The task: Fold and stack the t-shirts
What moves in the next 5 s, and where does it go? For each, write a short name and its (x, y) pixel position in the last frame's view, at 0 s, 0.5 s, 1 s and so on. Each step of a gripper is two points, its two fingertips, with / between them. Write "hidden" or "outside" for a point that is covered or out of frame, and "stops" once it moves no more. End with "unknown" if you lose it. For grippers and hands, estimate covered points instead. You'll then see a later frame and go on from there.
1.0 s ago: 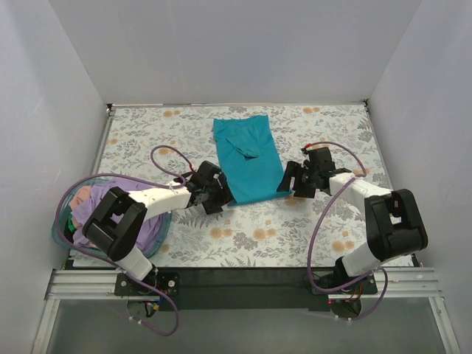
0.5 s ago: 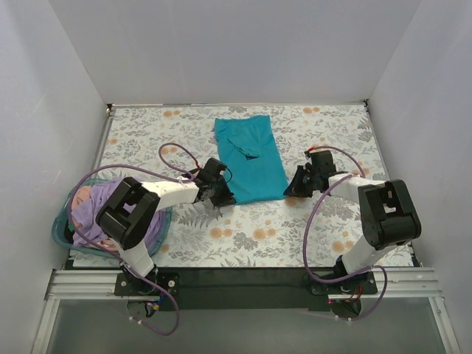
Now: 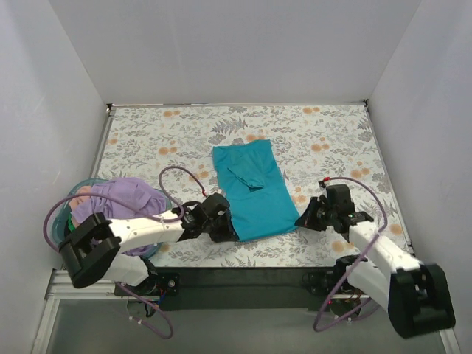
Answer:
teal t-shirt: (254, 192) (258, 198) (258, 185) (256, 177) (252, 172) (249, 167) (249, 170) (246, 183) (246, 188) (246, 189) (252, 186)
robot's left gripper: (237, 238)/(239, 238) (247, 241)/(248, 241) (241, 205)/(242, 204) (228, 183)/(229, 182) (218, 165)/(219, 164) (206, 156)/(223, 140) (225, 173)/(243, 159) (220, 183)/(238, 169) (209, 178)/(229, 165) (193, 200)/(214, 186) (190, 203)/(211, 188)
robot's right gripper: (297, 222)/(297, 222) (304, 214)/(304, 214) (299, 178)/(299, 178) (287, 156)/(287, 156) (270, 140)/(270, 140) (254, 132)/(270, 137) (256, 160)/(272, 164) (253, 194)/(271, 196) (257, 194)/(277, 195) (266, 185)/(282, 183) (275, 182)/(276, 182)

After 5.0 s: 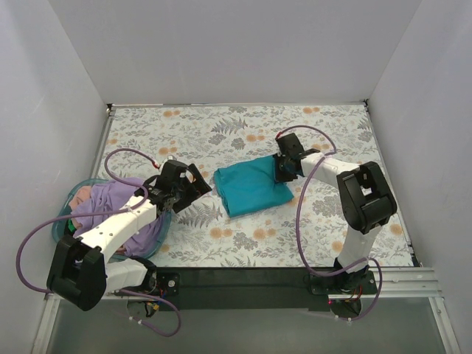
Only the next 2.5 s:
teal t-shirt: (252, 186) (305, 161) (337, 142) (341, 133) stops
robot's left gripper: (190, 203)/(211, 188) (187, 200)/(209, 185) (187, 193)/(209, 179) (188, 192)/(209, 178) (186, 187)/(207, 172) (178, 197)/(199, 181)
robot's right gripper: (278, 180)/(278, 180) (338, 157)/(339, 157) (366, 143)/(366, 143) (361, 134)/(369, 136) (354, 125)/(377, 131) (310, 170)/(335, 173)

